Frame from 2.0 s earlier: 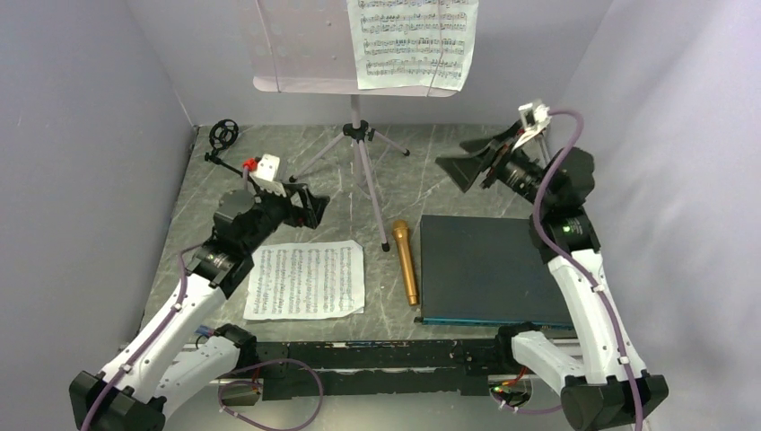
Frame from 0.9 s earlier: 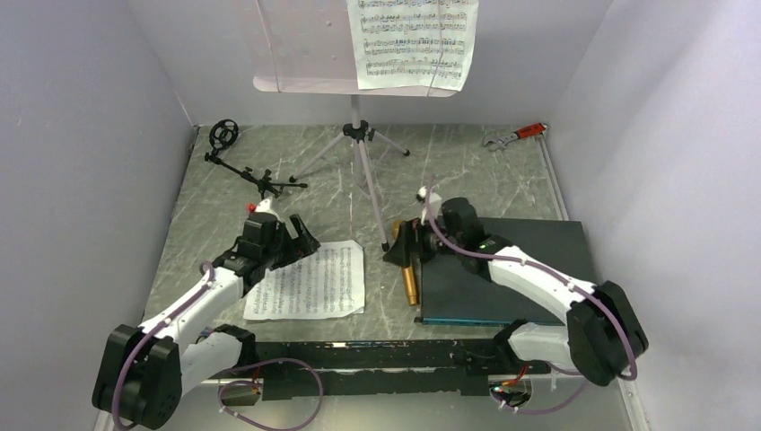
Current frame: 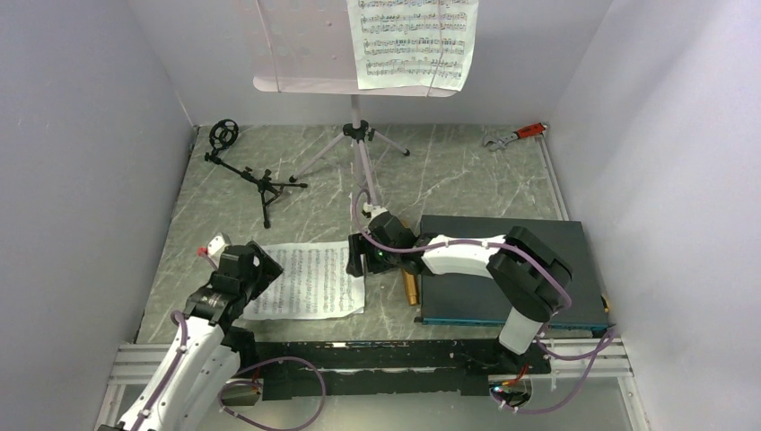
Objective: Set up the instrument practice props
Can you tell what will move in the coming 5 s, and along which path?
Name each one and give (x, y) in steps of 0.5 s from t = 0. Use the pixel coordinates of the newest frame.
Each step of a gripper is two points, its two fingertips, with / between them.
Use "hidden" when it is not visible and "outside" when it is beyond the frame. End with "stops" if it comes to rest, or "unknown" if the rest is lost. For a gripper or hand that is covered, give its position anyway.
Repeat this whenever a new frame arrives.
sheet music page: (306, 281) (301, 281) (302, 279) (312, 263) (341, 259) (340, 265) (338, 261) (336, 255) (336, 245) (339, 228) (341, 225)
robot's left gripper: (253, 288)/(277, 266) (263, 290)/(287, 268) (274, 282)/(296, 263) (285, 260)/(310, 247) (295, 207)/(320, 214) (323, 213)/(332, 235) (351, 242)/(353, 256) (349, 241)/(349, 241) (334, 208)/(334, 208) (327, 189)/(327, 189) (325, 191)/(326, 191)
robot's right gripper: (348, 270)/(370, 264) (340, 267)/(352, 265) (341, 264)/(342, 263) (344, 244)/(344, 244) (365, 235)/(366, 235) (365, 244)/(365, 244) (364, 242)/(364, 242) (364, 232)/(367, 225) (386, 218)/(405, 204) (368, 226)/(375, 215) (355, 230)/(355, 229)

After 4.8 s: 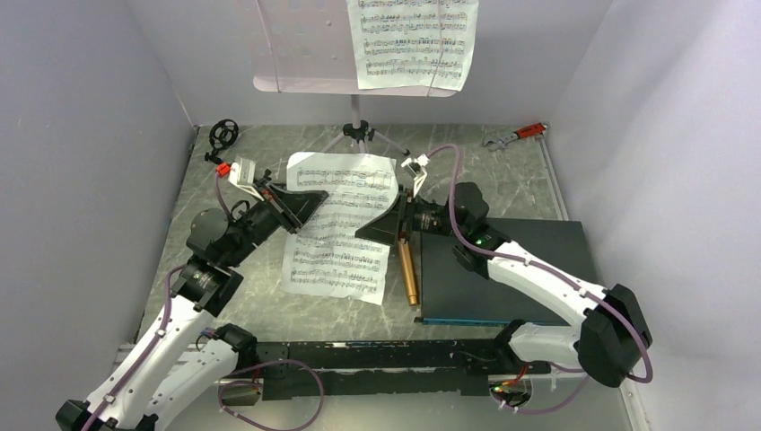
sheet music page: (340, 226) (341, 223) (359, 221) (376, 220) (390, 218) (388, 208) (383, 183) (379, 136) (374, 88) (369, 58) (367, 48)
robot's left gripper: (326, 191)/(326, 191) (322, 191)/(332, 196) (311, 205)/(335, 216) (311, 224)/(337, 231) (319, 229)/(343, 226) (299, 221)/(322, 208) (282, 179)/(309, 173) (270, 148)/(301, 145) (264, 130)/(296, 127) (258, 99)/(292, 100) (253, 58)/(286, 61)
robot's right gripper: (356, 232)/(359, 226) (355, 227)/(355, 227) (373, 219)/(373, 219) (398, 221)/(398, 221) (401, 224)/(401, 223) (403, 220)/(404, 220) (383, 195)/(383, 195) (372, 138)/(372, 138) (384, 72)/(384, 72) (381, 62)/(381, 62) (383, 46)/(383, 45)

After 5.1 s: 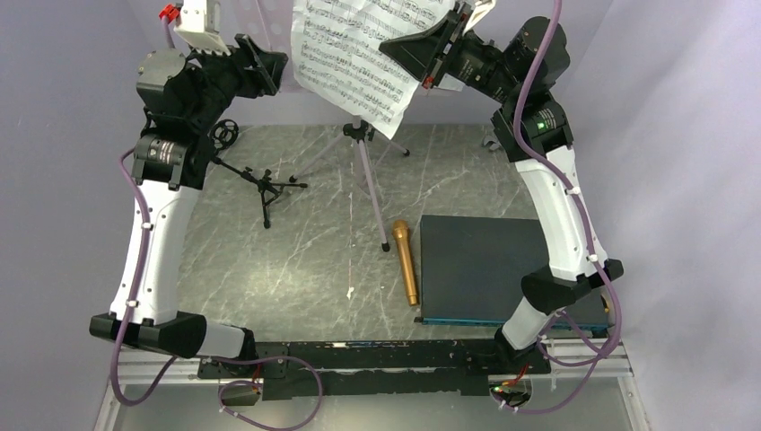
sheet music page: (366, 45) (367, 43) (367, 41) (366, 38) (356, 32) (348, 29) (346, 29) (346, 29) (345, 28) (342, 27) (327, 28)
robot's left gripper: (256, 52)/(285, 55) (272, 51)/(281, 52) (276, 53)/(276, 53) (278, 58)/(278, 58) (281, 61)/(281, 61) (282, 63)/(283, 64) (263, 56)/(283, 58) (273, 47)/(286, 48) (280, 45)/(280, 45) stops
robot's right gripper: (382, 43)/(382, 43) (382, 42)/(382, 41) (383, 39)/(383, 38) (382, 33)/(383, 33) (371, 31)/(371, 31) (363, 26)/(364, 26) (363, 26)/(363, 26) (363, 25)/(363, 25) (363, 26)/(363, 25) (359, 24)/(360, 24) (348, 23)/(348, 23)

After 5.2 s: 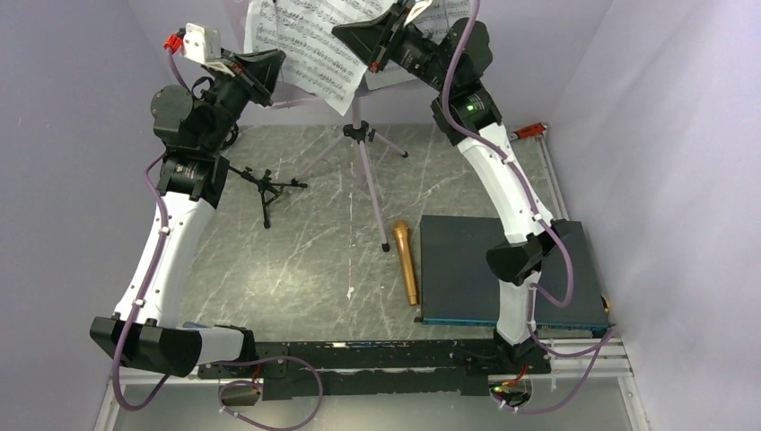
sheet music page: (317, 30) (309, 32) (304, 34) (301, 34) (304, 31) (302, 34) (298, 37) (294, 36) (294, 33) (284, 34) (267, 34)
robot's left gripper: (282, 51)/(282, 51) (266, 52)/(288, 59) (231, 55)/(266, 58) (230, 59)/(272, 63) (231, 54)/(272, 65) (247, 59)/(249, 59) (242, 67)/(242, 67) (245, 79)/(245, 79) (242, 74)/(242, 74) (237, 76)/(237, 76) (241, 85)/(241, 85)
robot's right gripper: (333, 29)/(333, 28) (323, 33)/(324, 33) (323, 55)/(332, 48) (339, 47)/(340, 46) (342, 38)/(343, 37) (341, 37)/(342, 37) (337, 41)/(342, 37) (335, 43)/(342, 37) (321, 80)/(334, 68) (318, 85)/(319, 85) (322, 66)/(322, 66)

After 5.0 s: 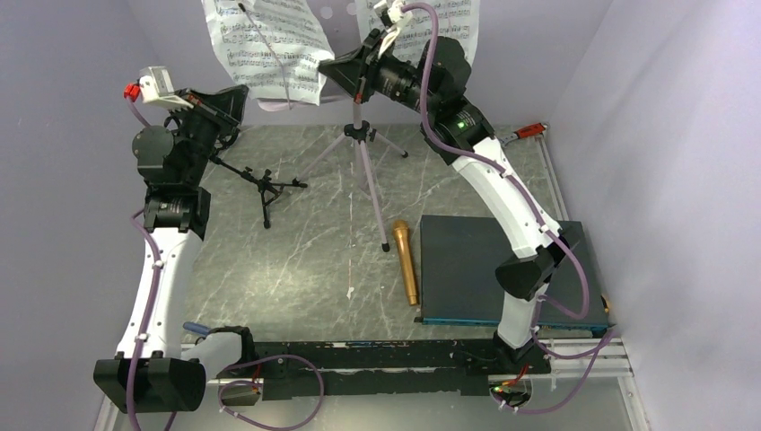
robot's left gripper: (242, 86)/(242, 86) (246, 90)/(246, 90) (244, 94)/(249, 92) (233, 102)/(254, 95) (220, 75)/(249, 73) (244, 77)/(247, 77) (247, 94)/(247, 94) (235, 98)/(257, 94) (237, 76)/(256, 74) (244, 70)/(251, 70) (249, 74)/(249, 74)
robot's right gripper: (322, 65)/(322, 65) (322, 61)/(322, 61) (324, 53)/(328, 49) (321, 60)/(330, 54) (321, 74)/(328, 68) (325, 70)/(326, 70) (326, 62)/(326, 61) stops

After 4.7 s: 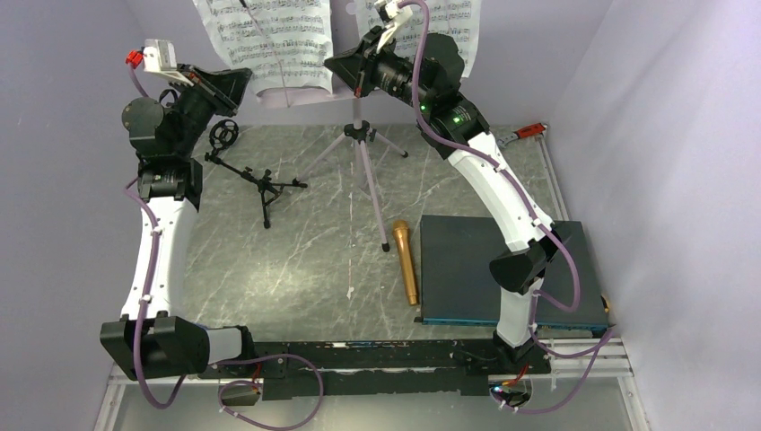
robot's left gripper: (247, 69)/(248, 69) (249, 77)/(249, 77) (248, 80)/(249, 80) (234, 85)/(256, 86) (235, 132)/(264, 131) (266, 224)/(286, 211) (267, 242)/(285, 222) (249, 185)/(269, 165) (224, 179)/(233, 154) (239, 183)/(242, 161) (242, 170)/(242, 157)
robot's right gripper: (327, 61)/(327, 61) (327, 61)/(327, 61) (326, 69)/(327, 69) (324, 79)/(337, 70) (339, 105)/(360, 85) (374, 188)/(395, 168) (382, 258)/(403, 247) (382, 260)/(404, 250) (383, 261)/(405, 251) (385, 262)/(408, 251) (388, 263)/(413, 252)

